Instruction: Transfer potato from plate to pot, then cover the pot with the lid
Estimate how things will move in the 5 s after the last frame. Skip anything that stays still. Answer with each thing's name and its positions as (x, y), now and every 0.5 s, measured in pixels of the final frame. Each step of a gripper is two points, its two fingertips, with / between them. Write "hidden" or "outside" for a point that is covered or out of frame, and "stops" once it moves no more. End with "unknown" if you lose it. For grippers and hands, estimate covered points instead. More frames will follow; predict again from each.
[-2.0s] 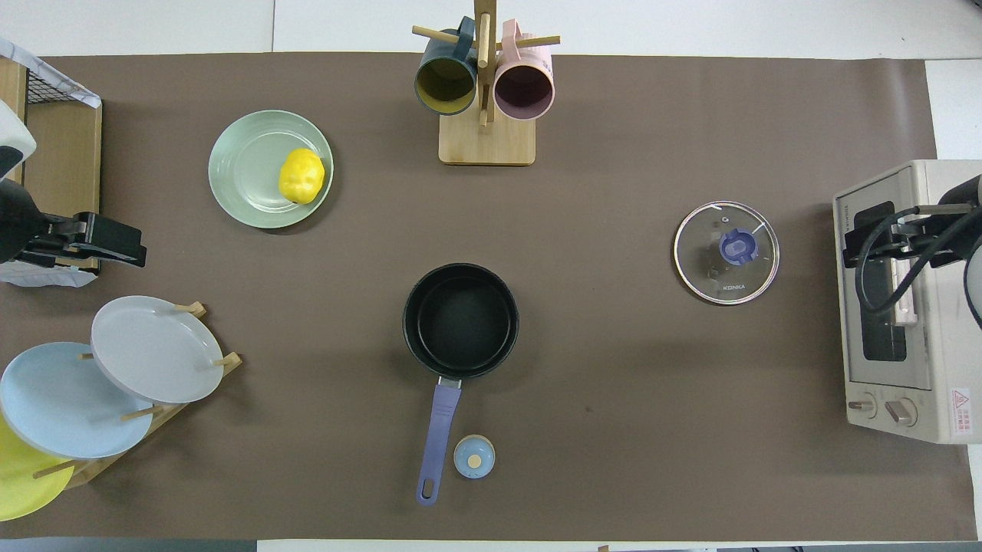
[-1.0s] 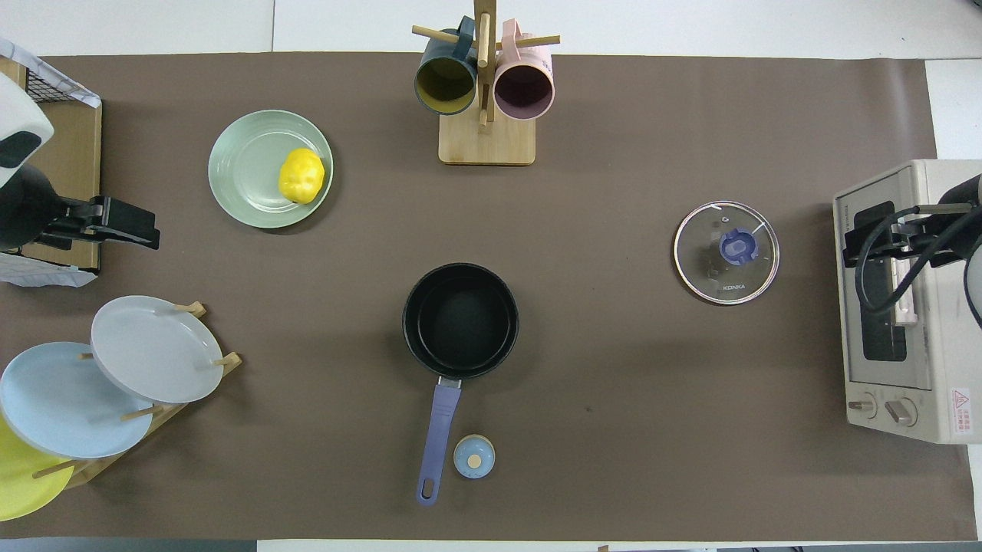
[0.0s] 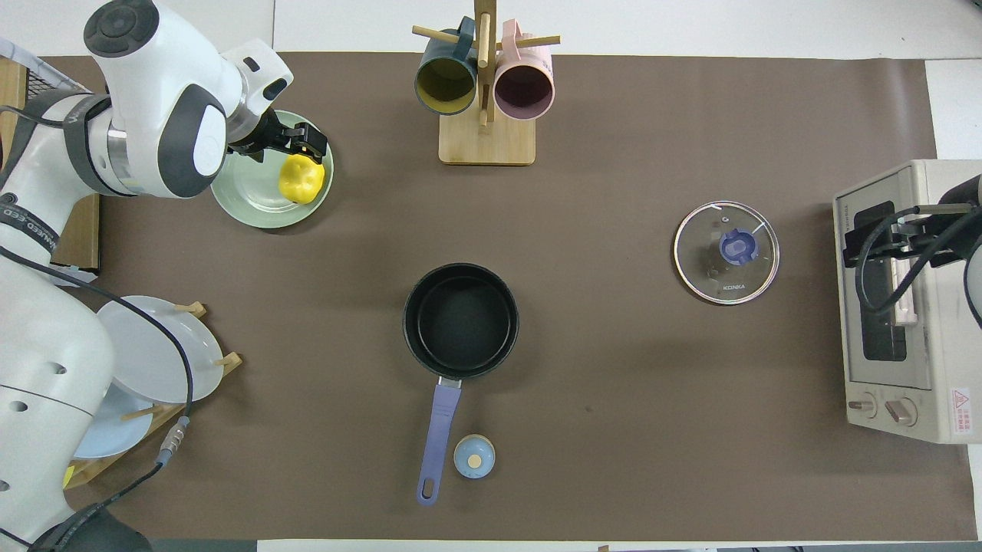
yellow potato: (302, 176) (301, 179) (301, 179) (296, 181) (269, 157) (376, 254) (432, 306) (455, 326) hidden hidden hidden
robot's left gripper: (315, 156)/(261, 155) (319, 163)/(267, 164) (318, 167)/(268, 170) (311, 170)/(276, 171) (287, 141)/(245, 146) (388, 229)/(343, 237) (464, 301)/(423, 309) (470, 307)/(431, 315) (477, 324)/(440, 332) (483, 332)/(447, 339) (485, 332)/(447, 338)
robot's right gripper: (929, 259)/(850, 259) (929, 259)/(850, 259) (929, 259)/(850, 259) (937, 257)/(856, 257) (913, 247)/(834, 253) (823, 230)/(758, 241) (768, 224)/(710, 238) (764, 231)/(711, 246) (769, 235)/(716, 249) (765, 239)/(714, 254) (762, 240)/(713, 254)

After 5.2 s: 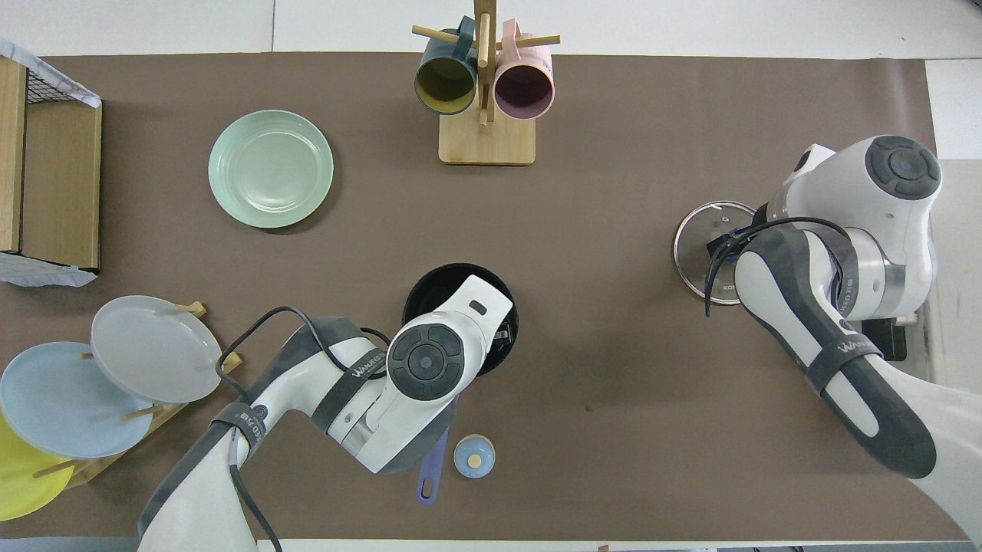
glass lid with blue knob: (726, 253) (718, 258) (686, 264) (618, 274) (531, 294) (469, 311) (462, 325) (461, 325) stops
robot's left gripper: (492, 329)/(443, 337) (482, 304)/(426, 316) (411, 256)/(345, 272) (220, 249)/(138, 253) (149, 261)/(65, 259) (132, 270)/(46, 270) (124, 258)/(35, 257) (130, 256)/(43, 256) stops
robot's right gripper: (760, 241)/(714, 254) (753, 244)/(717, 254) (720, 248)/(685, 262) (650, 258)/(606, 271) (527, 297)/(480, 306) (489, 310)/(444, 318) (488, 329)/(444, 336) (487, 325)/(444, 333) (482, 318)/(440, 326) stops

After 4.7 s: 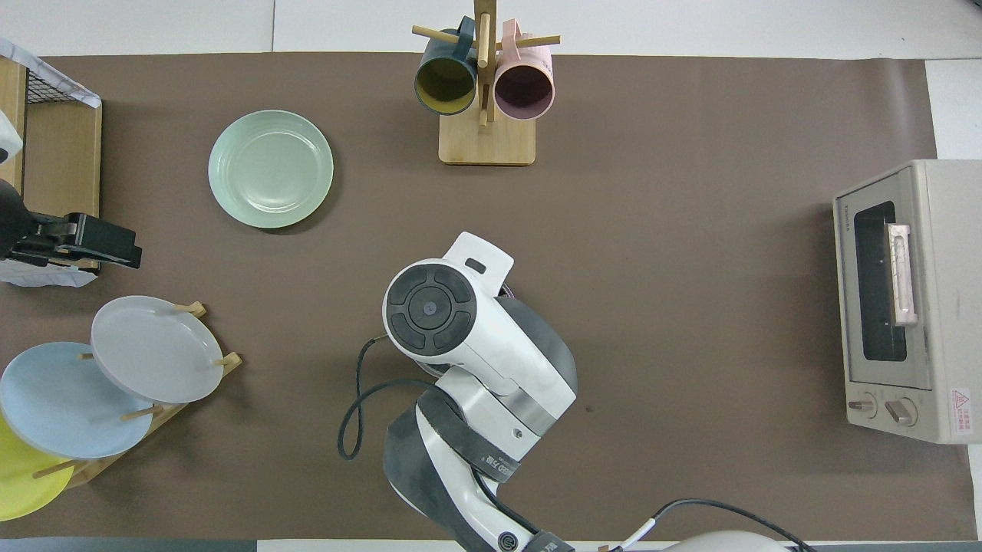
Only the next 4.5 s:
robot's right gripper: (479, 315)/(438, 326) (481, 315)/(437, 327) (508, 307)/(447, 322) (565, 283)/(496, 294) (654, 269)/(580, 282) (814, 264)/(731, 273) (863, 262)/(780, 266) (871, 264)/(789, 267) (892, 264)/(809, 264) (893, 266)/(811, 266)

